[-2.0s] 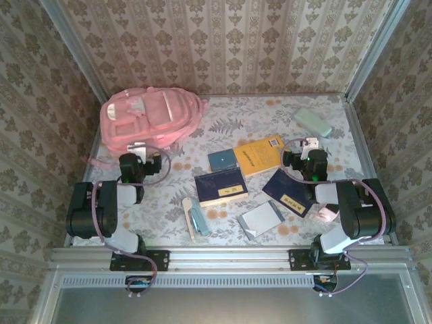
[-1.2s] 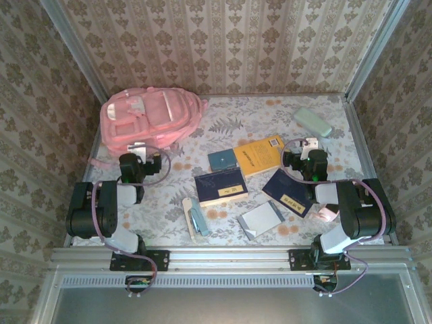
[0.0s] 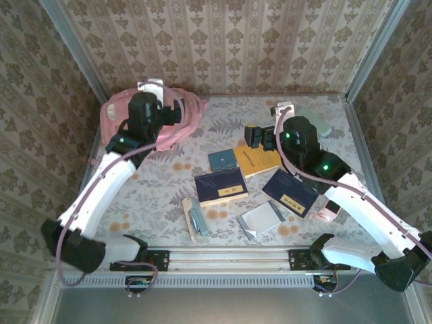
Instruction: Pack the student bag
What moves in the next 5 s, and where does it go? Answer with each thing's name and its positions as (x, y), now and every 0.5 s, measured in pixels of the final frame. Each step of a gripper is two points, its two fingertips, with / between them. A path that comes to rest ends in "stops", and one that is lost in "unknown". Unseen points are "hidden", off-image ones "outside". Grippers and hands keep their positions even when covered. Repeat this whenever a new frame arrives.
pink backpack: (151, 119) (151, 119) (156, 120) (168, 120) (180, 120) (189, 123) (192, 128) (192, 130) (192, 130) (192, 131) (191, 134)
robot's left gripper: (148, 99)/(177, 100) (154, 98)/(173, 91) (169, 112)/(181, 103) (180, 106)/(180, 106) (188, 104)/(188, 104) (202, 93)/(202, 93) (207, 110)/(207, 110) (205, 106)/(205, 106) (206, 108)/(206, 108) (207, 109)/(207, 109) (205, 112)/(205, 112)
robot's right gripper: (250, 125)/(278, 120) (263, 138)/(282, 142) (259, 163)/(271, 168) (251, 173)/(257, 175) (252, 174)/(258, 175) (239, 168)/(248, 167) (220, 170)/(228, 162) (210, 169)/(217, 163) (210, 163)/(217, 158) (213, 158)/(213, 158) (218, 162)/(218, 161)

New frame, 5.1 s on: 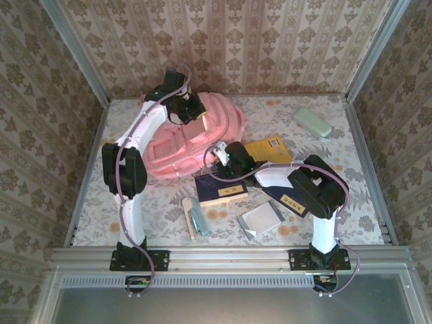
pink backpack: (191, 135) (191, 140) (189, 142) (179, 142) (177, 142) (174, 139) (173, 138) (174, 134) (190, 125) (210, 130) (207, 130)
small teal wallet: (223, 161) (223, 161) hidden hidden hidden hidden (207, 167) (206, 166) (206, 166) (205, 168) hidden
robot's left gripper: (204, 113)/(204, 113) (194, 121)/(206, 113) (159, 173)/(168, 155) (164, 179)/(169, 161) (164, 169)/(166, 164) (161, 162)/(161, 161) (160, 158)/(160, 158) (159, 153)/(159, 153) (173, 123)/(174, 122) (172, 138)/(180, 127) (176, 166)/(180, 156)
robot's right gripper: (219, 162)/(219, 161) (227, 159)/(227, 159) (212, 165)/(212, 164) (192, 175)/(192, 175) (192, 177)/(192, 177) (198, 176)/(198, 175) (209, 167)/(209, 167) (222, 155)/(222, 155) (225, 152)/(226, 151) (208, 169)/(208, 168) (202, 168)/(202, 168)

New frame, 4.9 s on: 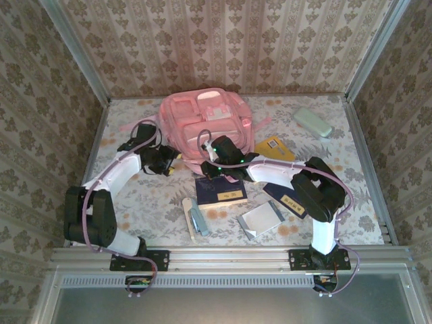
pink backpack: (207, 130) (207, 130) (207, 130) (206, 130) (205, 130) (204, 130) (200, 133) (197, 135) stops
robot's left gripper: (174, 168)/(179, 157) (184, 159)/(187, 153) (185, 159)/(185, 159) (182, 155)/(182, 155) (179, 153)/(180, 153) (178, 153)/(178, 152) (163, 134)/(168, 129) (154, 168)/(162, 155) (163, 172)/(168, 160) (172, 168)/(173, 166) (168, 163)/(169, 163)
robot's right gripper: (202, 168)/(203, 168) (201, 168)/(202, 168) (202, 169)/(202, 169) (205, 170)/(206, 170) (216, 167)/(216, 167) (231, 161)/(231, 161) (213, 164)/(213, 164) (181, 174)/(181, 174) stops

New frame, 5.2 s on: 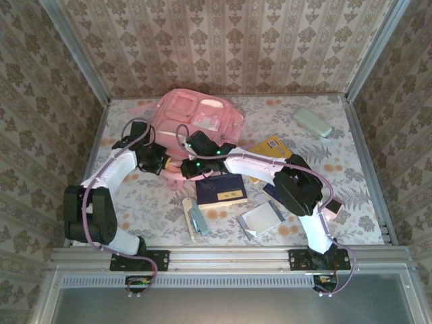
pink backpack: (195, 134) (195, 133) (193, 132) (189, 132) (188, 132) (187, 126) (186, 120) (187, 120) (187, 122) stops
robot's left gripper: (167, 162)/(168, 161) (165, 159)/(165, 159) (164, 158)/(164, 157) (156, 155)/(156, 155) (155, 155)/(155, 155) (157, 153)/(158, 153) (168, 144)/(168, 143) (171, 147)/(177, 138) (166, 164)/(171, 158) (178, 166)/(181, 162) (178, 166)/(182, 162)
robot's right gripper: (184, 171)/(184, 171) (190, 169)/(190, 169) (197, 166)/(197, 166) (216, 163)/(216, 163) (224, 154)/(224, 154) (228, 144)/(230, 144) (226, 132)/(235, 132) (224, 146)/(234, 146) (213, 161)/(219, 162) (209, 163)/(213, 165) (211, 164)/(212, 164)

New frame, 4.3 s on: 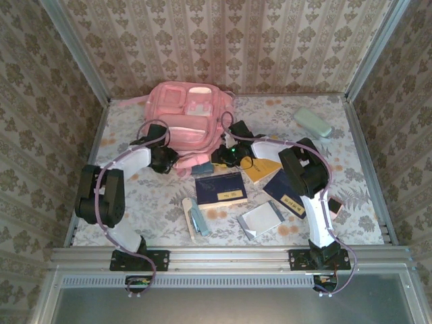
small teal wallet: (201, 165) (207, 164) (212, 163) (218, 161) (222, 156) (227, 152) (228, 148) (230, 148) (231, 149) (232, 151) (248, 157)
robot's left gripper: (172, 167)/(176, 162) (180, 165)/(181, 163) (173, 165)/(181, 156) (172, 163)/(181, 153) (193, 159)/(204, 150) (212, 152)/(217, 139) (222, 143)/(222, 141) (221, 137)/(221, 137) (221, 137)/(221, 137) (214, 145)/(216, 137) (187, 119)/(199, 121)
robot's right gripper: (211, 162)/(216, 164) (211, 164)/(211, 164) (218, 161)/(219, 161) (229, 159)/(229, 159) (235, 161)/(235, 161) (238, 150)/(238, 150) (239, 146)/(239, 147) (241, 149)/(248, 155) (236, 146)/(244, 155) (239, 148)/(240, 149) (253, 154)/(255, 155)

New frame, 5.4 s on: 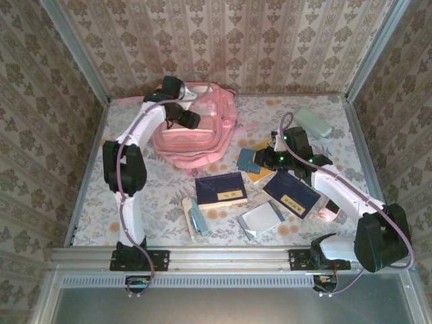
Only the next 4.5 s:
pink backpack: (192, 125) (192, 125) (193, 128) (194, 130) (198, 129) (208, 128) stops
yellow book: (265, 159) (265, 159) (265, 159) (265, 159) (266, 159) (276, 156) (278, 155) (278, 155) (283, 157) (283, 157)
robot's left gripper: (183, 118)/(196, 123) (184, 127)/(194, 129) (188, 136)/(193, 138) (193, 140)/(199, 144) (202, 142)/(202, 142) (219, 123)/(221, 123) (209, 127)/(217, 128) (216, 138)/(222, 138) (221, 139)/(221, 139) (214, 116)/(214, 116)

